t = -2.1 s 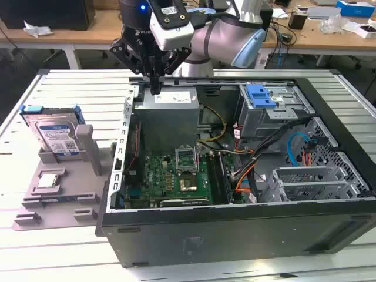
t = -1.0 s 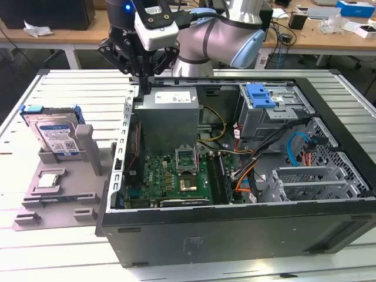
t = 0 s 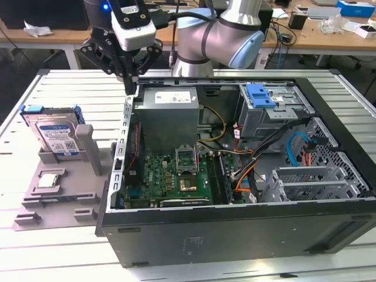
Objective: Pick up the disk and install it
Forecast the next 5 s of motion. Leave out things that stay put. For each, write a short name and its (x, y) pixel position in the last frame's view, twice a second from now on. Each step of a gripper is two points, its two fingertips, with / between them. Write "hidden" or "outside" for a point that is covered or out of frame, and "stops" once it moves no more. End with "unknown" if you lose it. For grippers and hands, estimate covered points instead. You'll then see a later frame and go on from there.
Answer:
black robot gripper: (128, 95)/(133, 94) (122, 95)/(127, 94) (114, 95)/(119, 94) (107, 95)/(112, 95) (101, 95)/(106, 95) (95, 95)/(99, 95) (88, 95)/(93, 95) (80, 95)/(84, 95) (74, 95)/(79, 95) (68, 95)/(73, 95) (63, 96)/(68, 95)

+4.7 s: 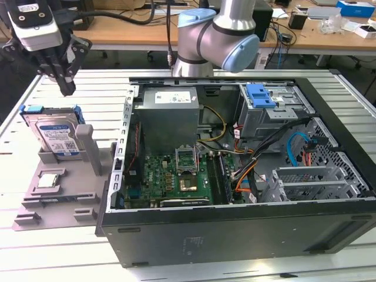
black robot gripper: (66, 96)/(70, 95) (61, 96)/(66, 95) (55, 96)/(60, 95) (49, 96)/(53, 95) (38, 96)/(43, 95) (27, 97)/(32, 95) (17, 97)/(21, 96) (6, 98)/(10, 96) stops

